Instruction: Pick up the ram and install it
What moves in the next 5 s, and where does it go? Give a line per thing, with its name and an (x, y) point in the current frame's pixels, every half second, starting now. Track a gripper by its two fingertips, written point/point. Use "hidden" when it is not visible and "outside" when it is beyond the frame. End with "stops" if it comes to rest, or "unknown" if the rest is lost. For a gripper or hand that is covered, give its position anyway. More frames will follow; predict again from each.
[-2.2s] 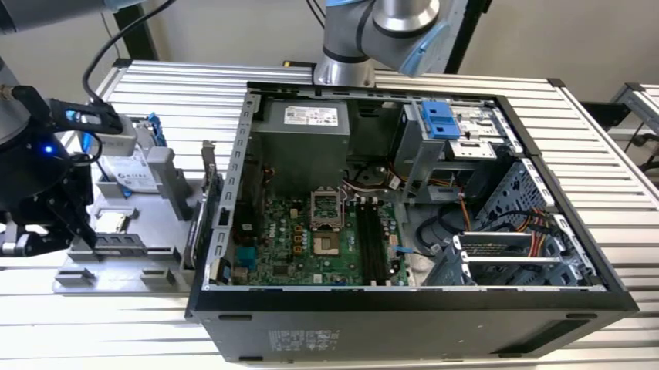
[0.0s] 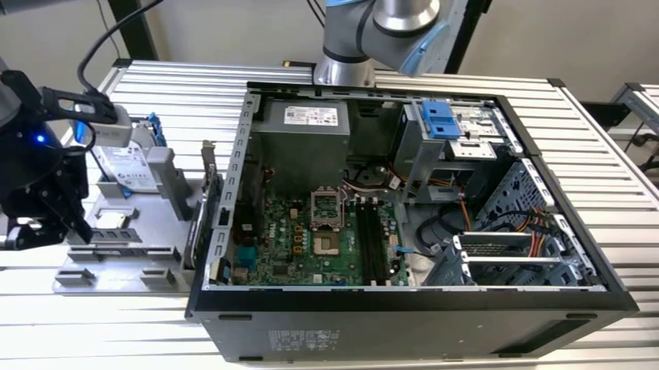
RAM stick: (82, 236) (81, 235) (80, 234) (79, 233) (78, 232) (77, 231) (76, 230) (75, 229) stops
gripper: (82, 238)/(82, 238) (81, 237)/(81, 237) (80, 236)/(80, 236) (79, 235)/(79, 235) (78, 234)/(78, 234) (77, 233)/(77, 233) (77, 232)/(77, 232) (76, 231)/(76, 231) stops

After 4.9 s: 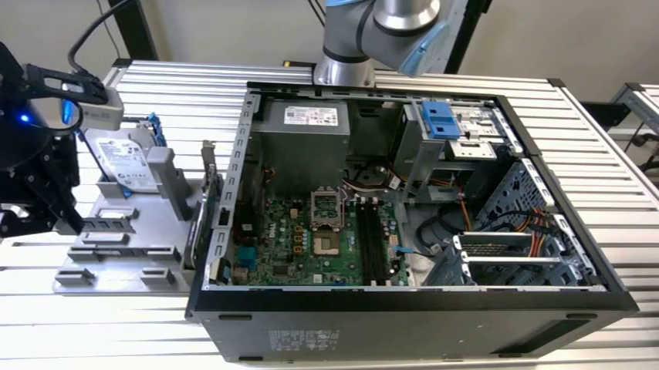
RAM stick: (72, 226) (71, 225) (70, 223) (69, 222) (68, 221) (67, 220) (66, 219) stops
gripper: (73, 228)/(73, 228) (72, 227)/(72, 227) (71, 226)/(71, 226) (70, 225)/(70, 225) (69, 223)/(69, 223) (68, 222)/(68, 222) stops

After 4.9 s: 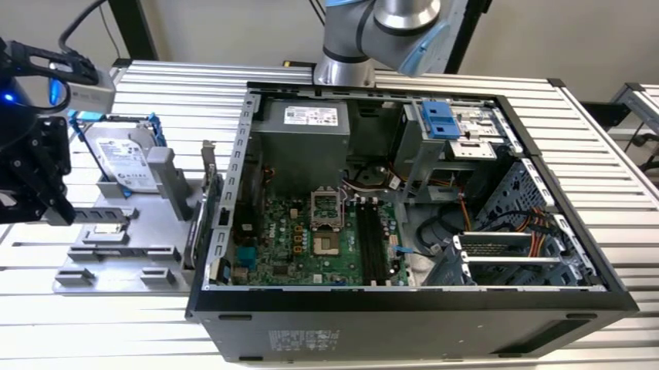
RAM stick: (63, 216) (62, 215) (61, 214) (60, 213) (59, 212) (57, 210) (55, 207) (53, 204) (51, 201) (49, 198) (47, 195)
gripper: (65, 219)/(65, 219) (64, 218)/(64, 218) (63, 217)/(63, 217) (62, 216)/(62, 216) (61, 215)/(61, 215) (60, 213)/(60, 213) (58, 211)/(58, 211) (58, 208)/(58, 208) (56, 205)/(56, 205) (53, 202)/(53, 202) (51, 199)/(51, 199)

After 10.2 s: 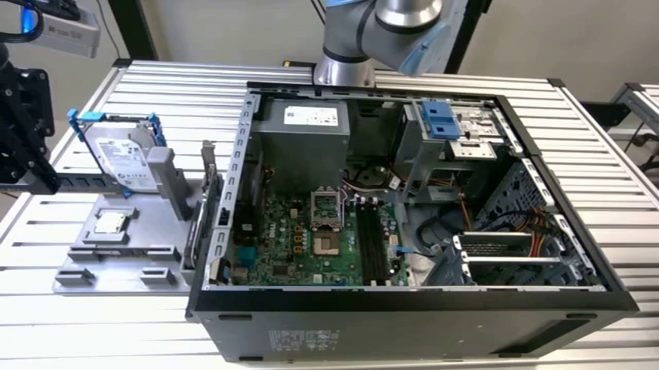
RAM stick: (44, 184) (49, 184) (54, 184) (59, 184) (64, 184) (69, 184) (74, 184) (78, 184) (83, 184) (88, 184) (93, 184)
gripper: (49, 186)/(49, 186) (53, 186)/(53, 186) (57, 186)/(57, 186) (62, 186)/(62, 186) (67, 186)/(67, 186) (72, 186)/(72, 186) (77, 187)/(77, 187) (82, 187)/(82, 187) (87, 187)/(87, 187) (92, 187)/(92, 187) (97, 187)/(97, 187)

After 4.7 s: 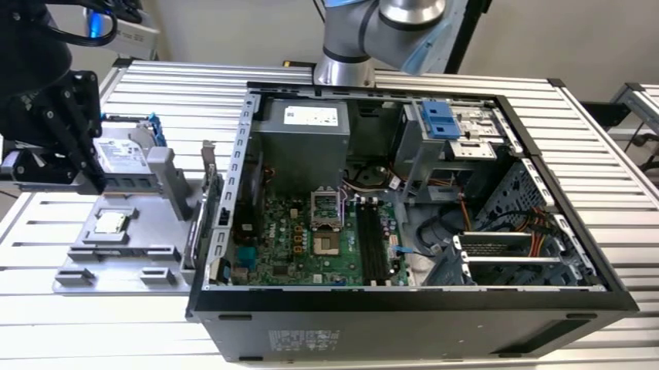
RAM stick: (90, 184) (95, 184) (100, 184) (104, 184) (109, 184) (114, 184) (118, 184) (123, 184) (127, 184) (132, 184) (137, 184)
gripper: (94, 187)/(94, 187) (99, 187)/(99, 187) (104, 187)/(104, 187) (109, 187)/(109, 187) (114, 187)/(114, 187) (118, 187)/(118, 187) (123, 187)/(123, 187) (127, 187)/(127, 187) (131, 187)/(131, 187) (136, 187)/(136, 187) (141, 187)/(141, 187)

